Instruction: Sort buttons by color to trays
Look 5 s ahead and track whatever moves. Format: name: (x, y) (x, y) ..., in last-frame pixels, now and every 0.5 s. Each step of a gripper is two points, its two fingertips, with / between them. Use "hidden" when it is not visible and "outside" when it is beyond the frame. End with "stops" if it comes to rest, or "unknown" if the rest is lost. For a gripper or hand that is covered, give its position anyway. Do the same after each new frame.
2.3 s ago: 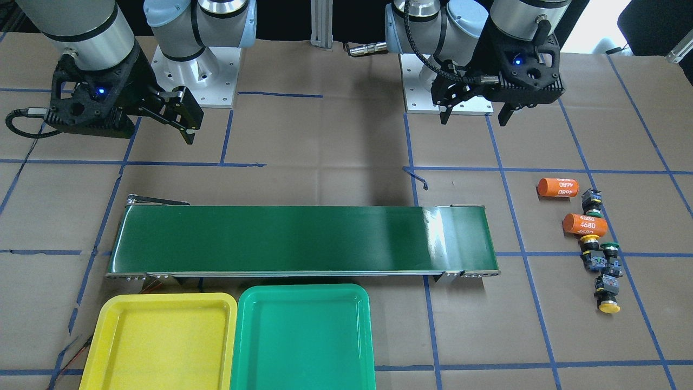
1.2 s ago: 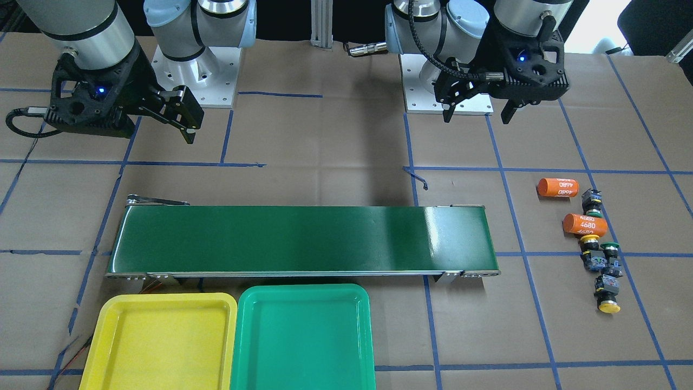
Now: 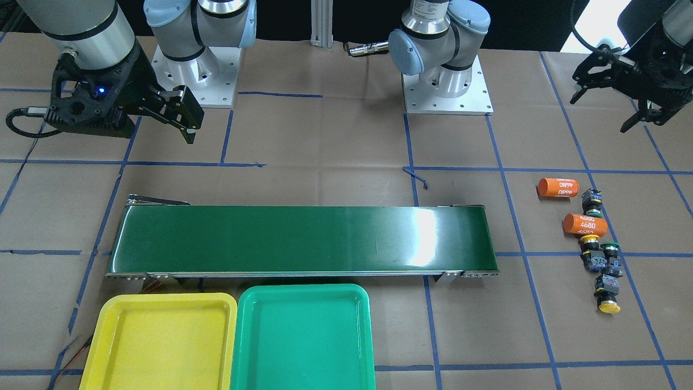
orange cylinder with white numbers: (558, 187) (558, 187) (558, 187) (558, 187) (558, 187) (558, 187) (560, 190) (564, 191) (559, 191) (533, 201) (500, 215)
robot's left gripper: (619, 130)/(573, 104) (633, 155)/(599, 121) (606, 182)/(585, 148) (588, 197)/(574, 165) (575, 203)/(561, 173) (567, 205)/(555, 176) (564, 204)/(555, 181) (568, 201)/(561, 185) (568, 202)/(560, 185) (535, 211)/(530, 191) (495, 224)/(490, 203)

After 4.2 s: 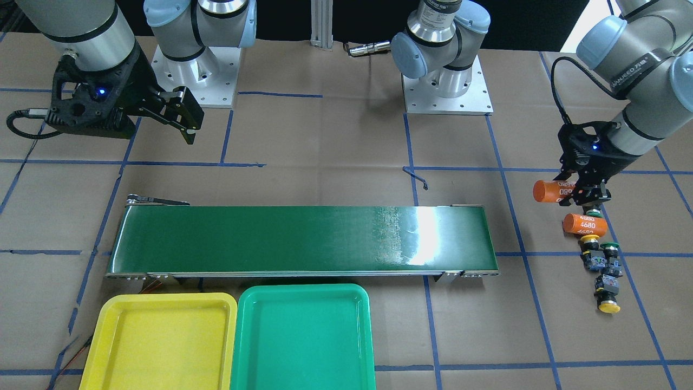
orange cylinder with white numbers: (554, 192) (521, 206) (487, 220) (462, 230) (453, 232) (435, 232) (412, 232) (388, 233) (364, 233) (340, 233) (316, 233)
robot's left gripper: (560, 204)/(553, 186) (520, 214)/(515, 194) (483, 229)/(479, 208) (466, 241)/(462, 220) (463, 244)/(459, 221) (500, 252)/(491, 213) (555, 247)/(550, 209) (589, 238)/(580, 202) (623, 226)/(598, 194) (615, 211)/(583, 189) (605, 209)/(575, 190)
robot's right gripper: (190, 140)/(134, 135) (192, 136)/(135, 134) (198, 129)/(144, 143) (207, 119)/(166, 151) (209, 121)/(187, 163) (212, 127)/(195, 170) (215, 121)/(207, 163) (214, 120)/(206, 161) (212, 120)/(204, 161) (206, 120)/(198, 161) (206, 120)/(197, 162)

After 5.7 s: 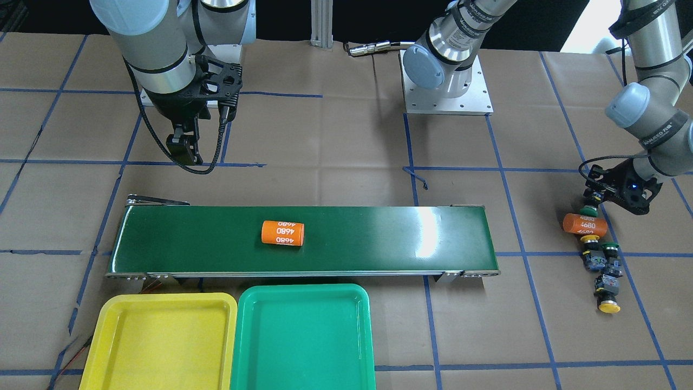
orange cylinder with white numbers: (283, 233) (258, 233) (234, 233) (209, 233) (185, 233) (161, 234) (136, 237) (112, 239) (94, 241) (79, 243) (69, 244)
green-capped push button: (592, 200) (578, 195) (563, 190) (492, 213) (439, 231) (421, 236) (400, 236) (378, 236) (356, 236) (332, 236) (309, 236)
robot's left gripper: (595, 201)/(584, 194) (601, 191)/(589, 184) (570, 192)/(559, 182) (506, 219)/(499, 206) (452, 239)/(449, 226) (451, 247)/(446, 223) (498, 252)/(486, 219) (545, 251)/(523, 217) (568, 247)/(549, 213) (579, 235)/(570, 201) (575, 232)/(571, 199)
robot's right gripper: (206, 120)/(198, 162) (203, 123)/(195, 164) (203, 122)/(197, 163) (206, 120)/(200, 161) (209, 119)/(204, 160) (212, 121)/(207, 162) (213, 122)/(208, 162) (223, 130)/(218, 169) (247, 150)/(244, 189) (275, 172)/(273, 210) (290, 198)/(289, 235)

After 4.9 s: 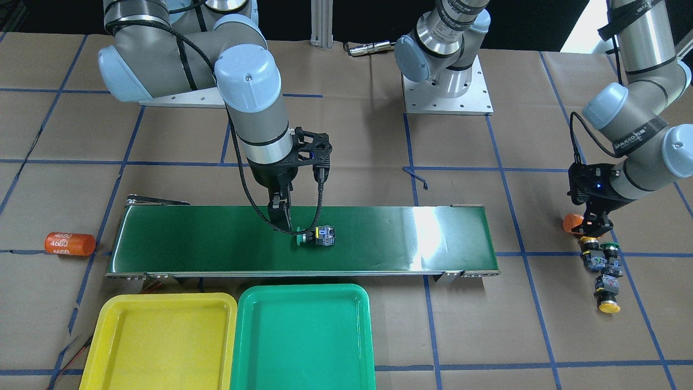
orange cylinder with white numbers: (585, 224) (584, 223) (584, 221) (568, 218) (535, 220) (497, 225) (460, 231) (433, 233) (410, 232) (387, 232) (364, 232)
green-capped push button: (316, 236) (293, 236) (270, 235) (246, 235) (220, 234) (225, 262) (230, 291) (248, 311) (273, 325) (290, 336) (290, 336)
robot's left gripper: (573, 230)/(569, 197) (575, 234)/(572, 204) (572, 230)/(570, 213) (571, 227)/(568, 208) (526, 230)/(522, 209) (466, 237)/(462, 217) (452, 246)/(447, 221) (491, 250)/(478, 212) (548, 242)/(527, 205) (588, 239)/(556, 208) (615, 265)/(576, 240)
robot's right gripper: (288, 190)/(286, 227) (288, 206)/(288, 242) (264, 213)/(263, 249) (238, 219)/(235, 250) (218, 228)/(217, 244) (191, 229)/(188, 242) (212, 271)/(210, 286) (267, 319)/(267, 335) (279, 307)/(277, 345) (244, 241)/(238, 286) (225, 166)/(219, 208)

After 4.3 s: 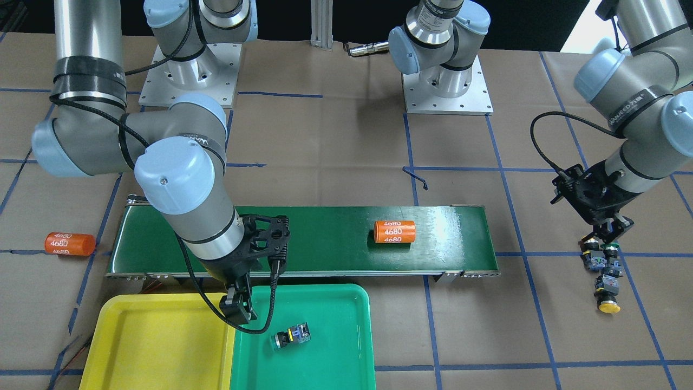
orange cylinder with white numbers: (394, 232) (371, 232) (348, 232) (324, 232) (300, 232) (276, 232) (252, 232) (228, 232) (204, 231) (180, 231) (155, 231)
yellow-capped push button: (607, 294) (607, 294) (607, 294) (608, 294) (608, 295) (566, 282) (508, 261) (466, 241) (440, 235) (422, 236) (399, 236)
robot's left gripper: (581, 238)/(552, 205) (604, 252)/(566, 226) (635, 302)/(595, 280) (622, 307)/(588, 287) (610, 301)/(594, 292) (581, 290)/(566, 277) (495, 270)/(488, 253) (452, 248)/(451, 232) (456, 247)/(454, 221) (502, 255)/(489, 218) (567, 252)/(539, 220)
robot's right gripper: (255, 268)/(250, 313) (227, 181)/(220, 224) (226, 154)/(219, 195) stops

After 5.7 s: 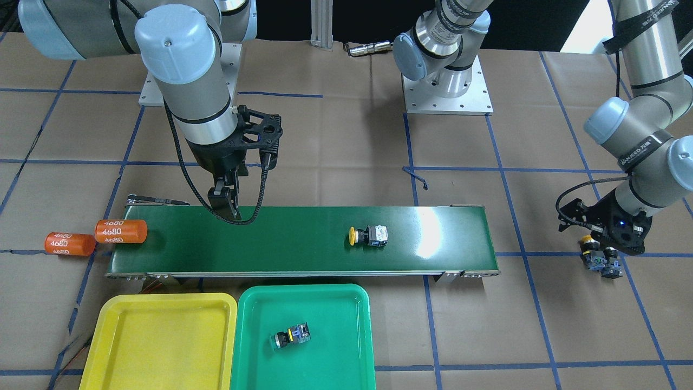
orange cylinder with white numbers: (120, 231) (96, 254) (79, 270) stops
yellow-capped push button: (368, 235) (345, 235) (321, 235) (297, 235) (273, 235) (252, 232) (224, 229) (186, 255) (180, 280) (175, 305) (171, 323)
yellow-capped push button: (592, 252) (592, 252) (592, 252) (592, 252) (591, 252) (589, 253) (551, 247) (477, 230) (452, 230) (429, 230) (413, 230)
robot's left gripper: (596, 245)/(559, 229) (599, 248)/(562, 237) (604, 252)/(566, 242) (601, 252)/(565, 243) (592, 252)/(571, 246) (589, 251)/(575, 247) (551, 248)/(538, 240) (485, 237)/(476, 226) (453, 238)/(447, 225) (471, 248)/(456, 215) (561, 253)/(529, 222)
robot's right gripper: (244, 177)/(236, 217) (268, 194)/(262, 233) (305, 212)/(300, 251) (302, 215)/(300, 253) (279, 213)/(276, 250) (257, 217)/(254, 241) (228, 223)/(226, 239) (194, 247)/(191, 265) (165, 298)/(158, 318) (168, 312)/(157, 338) (170, 267)/(151, 315)

